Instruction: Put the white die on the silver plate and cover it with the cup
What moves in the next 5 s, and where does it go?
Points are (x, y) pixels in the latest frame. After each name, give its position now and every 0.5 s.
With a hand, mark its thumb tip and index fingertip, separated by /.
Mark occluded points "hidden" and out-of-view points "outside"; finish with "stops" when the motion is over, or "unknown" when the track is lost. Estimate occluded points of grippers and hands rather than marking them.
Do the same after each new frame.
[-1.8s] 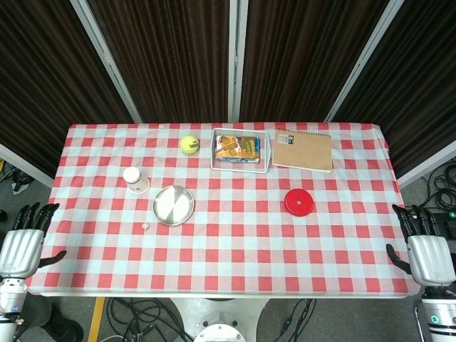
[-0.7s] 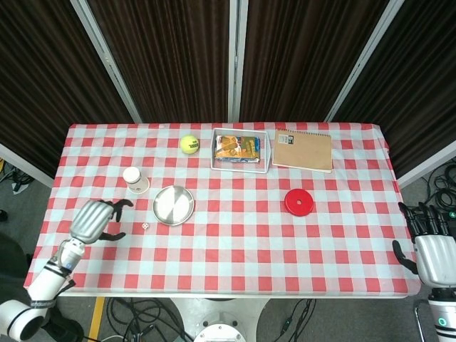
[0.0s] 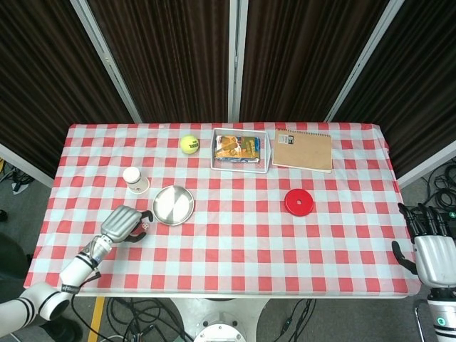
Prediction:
small white die: (145, 226) (145, 226) (145, 225) (155, 212) (170, 206) (172, 204) (172, 204) (172, 204) (172, 204) hidden hidden
white paper cup: (135, 180) (135, 180) (135, 180) (135, 180) (135, 180) (135, 180) (135, 180) (135, 180) (135, 183) (153, 192) (169, 198)
left robot hand: (145, 233)/(152, 220) (145, 230)/(151, 219) (145, 229)/(149, 221) (155, 217)/(158, 208) (170, 211)/(175, 201) (162, 203)/(165, 180) (129, 187)/(120, 162) (139, 187)/(131, 164) (142, 186)/(135, 169) (159, 194)/(154, 179) (176, 203)/(173, 186)

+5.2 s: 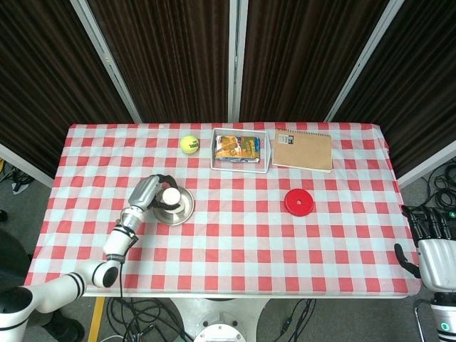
right robot hand: (397, 244)/(402, 206) (396, 244)/(402, 206) (396, 245)/(401, 206) (398, 244)/(404, 206) (397, 246)/(403, 207) (396, 246)/(402, 207) (393, 249)/(395, 210) (390, 249)/(390, 211) stops

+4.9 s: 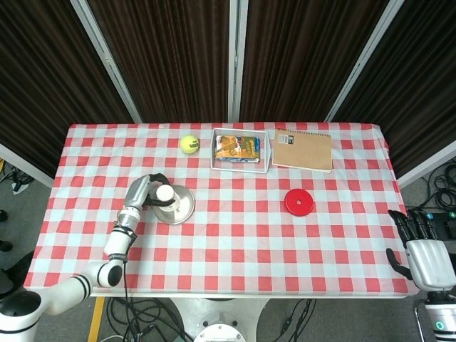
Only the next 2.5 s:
white paper cup: (167, 198) (173, 207) (173, 207) (169, 200) (156, 196) (147, 193)
left robot hand: (174, 201)/(170, 185) (181, 210)/(178, 195) (182, 215)/(180, 198) (176, 204)/(172, 188) (162, 199)/(157, 183) (153, 196)/(147, 180)

